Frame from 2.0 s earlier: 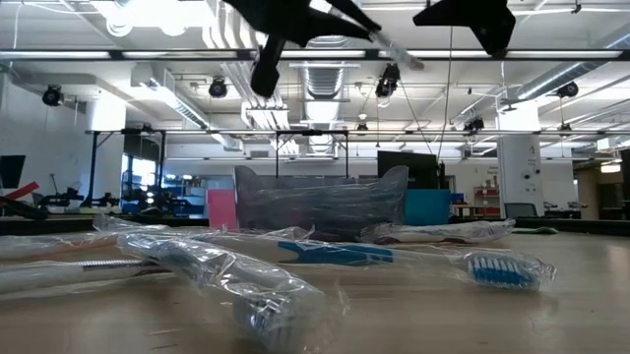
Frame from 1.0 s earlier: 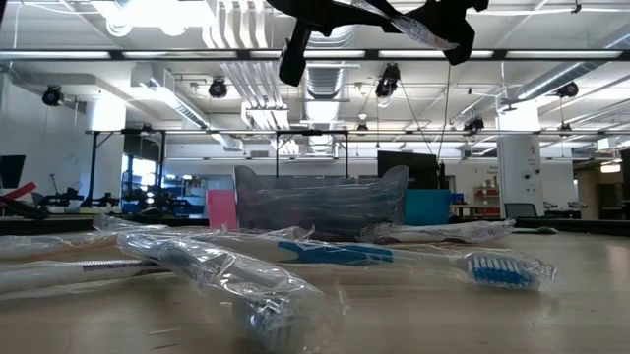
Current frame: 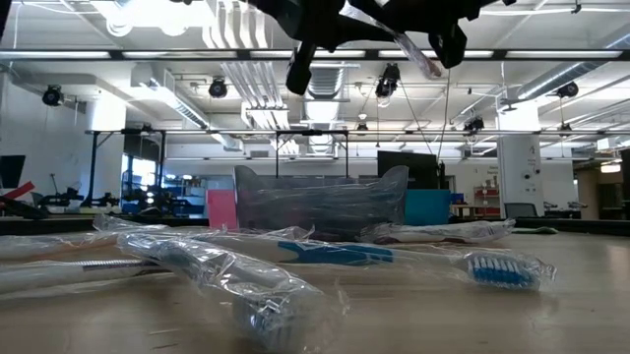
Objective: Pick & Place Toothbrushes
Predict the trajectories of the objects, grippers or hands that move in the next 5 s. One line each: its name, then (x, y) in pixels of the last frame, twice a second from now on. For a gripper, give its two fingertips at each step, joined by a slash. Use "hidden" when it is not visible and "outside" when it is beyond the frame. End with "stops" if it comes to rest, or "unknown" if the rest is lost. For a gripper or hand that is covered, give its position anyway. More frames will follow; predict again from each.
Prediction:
wrapped red and white toothbrush: (392, 34) (403, 42) (414, 53) (414, 63) (411, 74) (409, 87) (397, 107) (382, 137) (385, 166) hidden hidden
robot's left gripper: (398, 27)/(395, 33) (403, 17)/(392, 48) (393, 25)/(394, 38) (359, 45)/(359, 42) (299, 42)/(299, 34) (268, 61)/(266, 50) (257, 61)/(253, 50) stops
robot's right gripper: (377, 22)/(377, 25) (387, 28)/(387, 30) (397, 43)/(398, 45) (395, 52)/(396, 53) (398, 68)/(400, 69) (403, 81)/(404, 82) (385, 106)/(386, 107) (372, 136)/(373, 137) (379, 178)/(380, 178) (393, 202)/(394, 202) (395, 211)/(401, 211)

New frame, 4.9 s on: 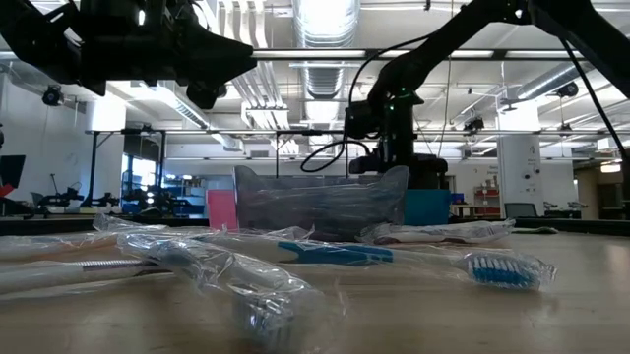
robot's left gripper: (257, 63)/(253, 52) (257, 63)/(253, 52) (257, 63)/(253, 52) (257, 63)/(253, 52) (257, 63)/(253, 52) (251, 59)/(246, 46) (197, 47)/(177, 32) (213, 62)/(198, 51) (168, 110)/(145, 99) (141, 182)/(122, 179) (131, 231)/(111, 233)
robot's right gripper: (395, 211)/(400, 211) (390, 202)/(402, 202) (381, 152)/(395, 155) (379, 78)/(385, 82) (376, 17)/(377, 19) outside outside (404, 13)/(404, 13) (400, 28)/(400, 29) (395, 22)/(395, 23) (396, 24)/(395, 24)

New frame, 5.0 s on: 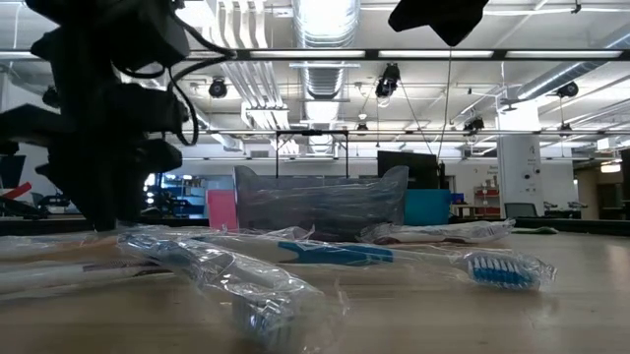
wrapped dark gray toothbrush: (183, 233) (189, 232) (222, 179) (292, 67) (334, 86) (343, 140) (336, 172) (329, 185) (326, 187) stops
robot's left gripper: (131, 231)/(111, 233) (131, 243)/(119, 245) (146, 199)/(138, 199) (226, 99)/(219, 98) (277, 106)/(273, 108) (283, 151)/(279, 153) (268, 181)/(264, 184) (265, 185)/(258, 189) (268, 173)/(254, 180) (263, 140)/(247, 147) (222, 77)/(208, 78)
robot's right gripper: (396, 24)/(395, 24) (396, 25)/(396, 25) (414, 46)/(414, 46) (444, 18)/(444, 18) outside outside (456, 6)/(456, 7) (457, 8)/(457, 8) stops

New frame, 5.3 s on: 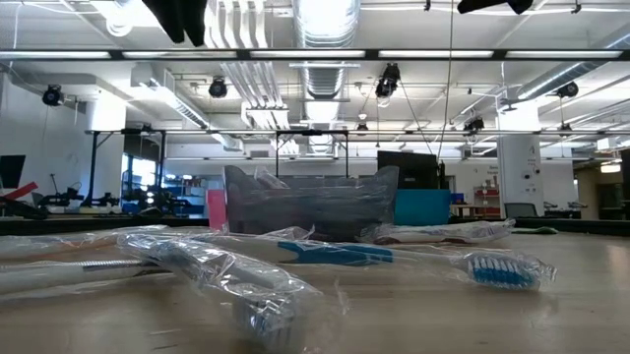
wrapped black and white toothbrush: (438, 233) (438, 233) (438, 233) (438, 233) (444, 234) (485, 238) (479, 141) (409, 27) (334, 4) (297, 1) (288, 2)
robot's left gripper: (200, 47)/(183, 45) (180, 36)/(157, 31) (168, 57)/(147, 51) (159, 72)/(139, 67) (160, 71)/(139, 66) (160, 71)/(140, 66) (172, 55)/(154, 45) (182, 37)/(169, 20) outside (249, 2)/outside outside
robot's right gripper: (459, 12)/(459, 12) (466, 80)/(466, 80) (473, 153)/(473, 153) (468, 188)/(457, 183) (488, 257)/(467, 244) (523, 256)/(521, 255) (530, 186)/(530, 186) (418, 26)/(418, 25) outside outside outside

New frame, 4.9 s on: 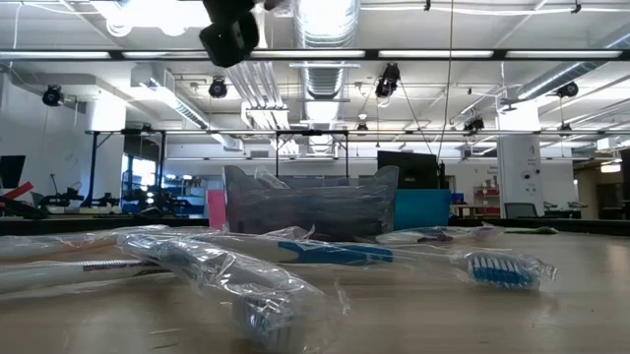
wrapped black and white toothbrush: (285, 2) (299, 4) (305, 7) (310, 9) (316, 12) (331, 41) (296, 88) (296, 142) (294, 172) hidden hidden
robot's left gripper: outside outside outside outside outside (329, 52)/(331, 49) (294, 102)/(296, 100) (290, 153)/(292, 151) (284, 186)/(287, 185) (279, 209)/(282, 208) (277, 213)/(283, 211)
robot's right gripper: outside outside outside outside outside (444, 9)/(448, 1) (470, 26)/(480, 27) (477, 34)/(488, 36) stops

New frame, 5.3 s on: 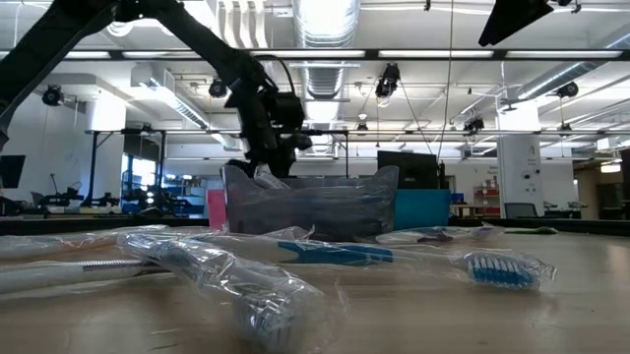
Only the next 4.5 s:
wrapped blue and white toothbrush: (77, 239) (77, 239) (77, 239) (77, 239) (77, 239) (77, 239) (77, 239) (77, 239) (75, 237) (126, 180)
robot's left gripper: (271, 205)/(283, 200) (247, 150)/(258, 146) (217, 101)/(223, 94) (154, 128)/(150, 123) (104, 163)/(88, 157) (112, 166)/(94, 164) (69, 214)/(47, 214) (40, 240)/(13, 242) (28, 245)/(15, 246) (93, 186)/(91, 186)

